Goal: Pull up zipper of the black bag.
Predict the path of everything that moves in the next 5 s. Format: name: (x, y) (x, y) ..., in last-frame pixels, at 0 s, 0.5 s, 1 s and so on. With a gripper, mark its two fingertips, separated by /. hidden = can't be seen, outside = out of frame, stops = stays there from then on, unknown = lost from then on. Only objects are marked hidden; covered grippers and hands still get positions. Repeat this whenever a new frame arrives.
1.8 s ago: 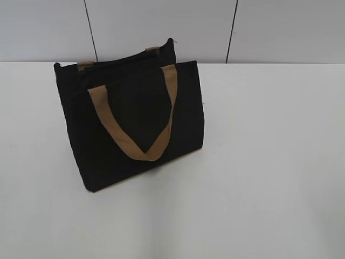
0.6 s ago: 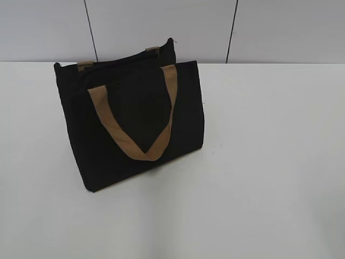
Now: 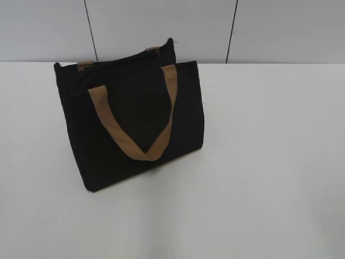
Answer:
robot's left gripper: outside outside outside/(4, 114) (27, 113)/(48, 126) (59, 124)/(74, 140) (73, 129)/(85, 145) (79, 129)/(90, 142) (74, 128)/(74, 129) (36, 76)/(37, 76) (17, 48)/(18, 49) (18, 57)/(19, 57)
robot's right gripper: outside outside outside outside outside outside outside outside outside (320, 29)/(340, 19) (133, 52)/(154, 39)

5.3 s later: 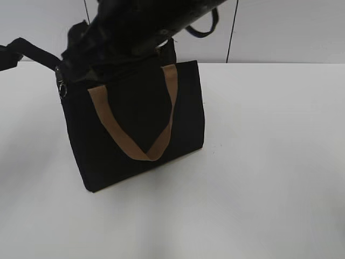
robot's left gripper: (14, 57)/(15, 57) (8, 52)/(9, 53) (6, 50)/(7, 51) (6, 50)/(7, 51) (5, 50)/(6, 51) (5, 56)/(6, 57) (3, 62)/(3, 62) (14, 72)/(14, 72) (47, 81)/(59, 98) (66, 81)/(78, 96) (69, 83)/(71, 85)
robot's right gripper: (70, 71)/(94, 57) (36, 77)/(63, 66) (40, 88)/(64, 80) (45, 87)/(64, 81) (51, 78)/(57, 77) (60, 94)/(60, 94) (112, 77)/(112, 77) (116, 70)/(116, 70) (106, 68)/(106, 68) (91, 70)/(91, 70) (89, 72)/(89, 72)

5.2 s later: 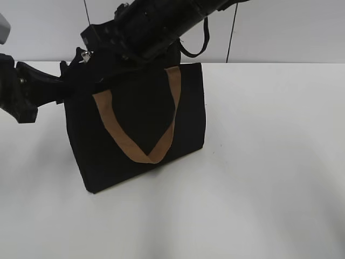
black tote bag with brown handles: (133, 118) (133, 118) (133, 118) (134, 118) (134, 118) (131, 118) (142, 113) (144, 116) stops
robot's left gripper: (70, 88)/(71, 88) (55, 93)/(55, 94) (50, 94)/(50, 95) (44, 92)/(45, 93) (29, 92)/(29, 92) (14, 95)/(15, 95) (16, 95)/(17, 96) (13, 93)/(15, 95) (7, 80)/(33, 92) outside outside
robot's right gripper: (89, 73)/(89, 73) (94, 82)/(94, 82) (100, 79)/(100, 79) (99, 75)/(99, 75) (102, 73)/(102, 73) (136, 62)/(136, 62) (175, 51)/(175, 51) (178, 43)/(186, 50) (175, 25)/(198, 38) (230, 47)/(251, 41) (281, 18)/(311, 9)

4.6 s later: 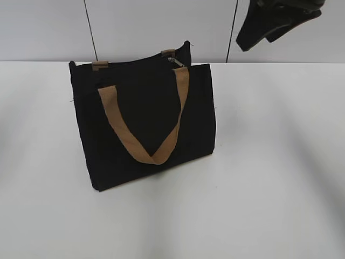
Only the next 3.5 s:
robot's right gripper: (241, 46)/(263, 38) (294, 5)/outside outside outside outside stops

